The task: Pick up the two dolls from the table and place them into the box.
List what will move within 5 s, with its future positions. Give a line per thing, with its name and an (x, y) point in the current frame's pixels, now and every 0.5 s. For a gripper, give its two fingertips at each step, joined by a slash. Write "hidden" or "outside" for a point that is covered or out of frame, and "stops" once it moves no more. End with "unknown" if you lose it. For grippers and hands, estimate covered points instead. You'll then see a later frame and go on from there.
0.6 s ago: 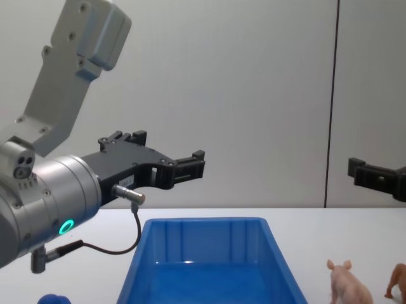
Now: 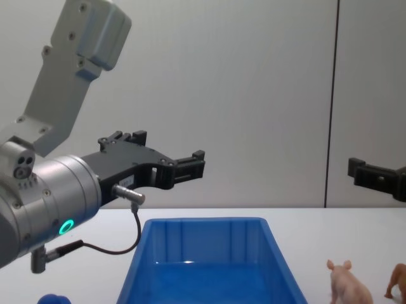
brown toy lion: (404, 285) (404, 285) (404, 285) (404, 285) (404, 285) (398, 260) (379, 217) (309, 194) (224, 260) (190, 291) (190, 291)
right gripper: (353, 167)/(405, 150) outside outside outside (405, 294)/(405, 283) (396, 267)/(405, 257) (372, 223)/(395, 212) (305, 192)/(333, 178) (241, 219)/(272, 200) (245, 234)/(290, 209) (294, 247)/(341, 223)

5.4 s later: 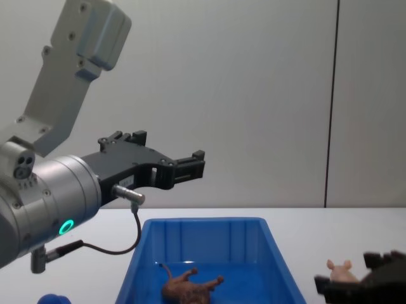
brown toy lion: (190, 291) (190, 291) (190, 291) (190, 291) (190, 291) (172, 294) stops
pink toy pig: (350, 289) (350, 289) (344, 267) (322, 241) (272, 206) (215, 293) stops
left gripper: (200, 159)/(141, 137) (200, 159)/(141, 137) (200, 159)/(141, 137) (200, 159)/(141, 137) (200, 159)/(141, 137) (200, 159)/(141, 137) (200, 159)/(141, 137) (177, 174)/(117, 152) (143, 207)/(80, 187) (93, 267)/(25, 251) (87, 299)/(29, 286)
right gripper: (320, 284)/(369, 260) (339, 303)/(372, 293) (339, 279)/(366, 269) (317, 245)/(342, 234) (265, 196)/(291, 183) (214, 208)/(260, 186) (266, 222)/(311, 196) (293, 229)/(338, 202) (311, 233)/(356, 206) (315, 234)/(360, 207) (315, 234)/(360, 207)

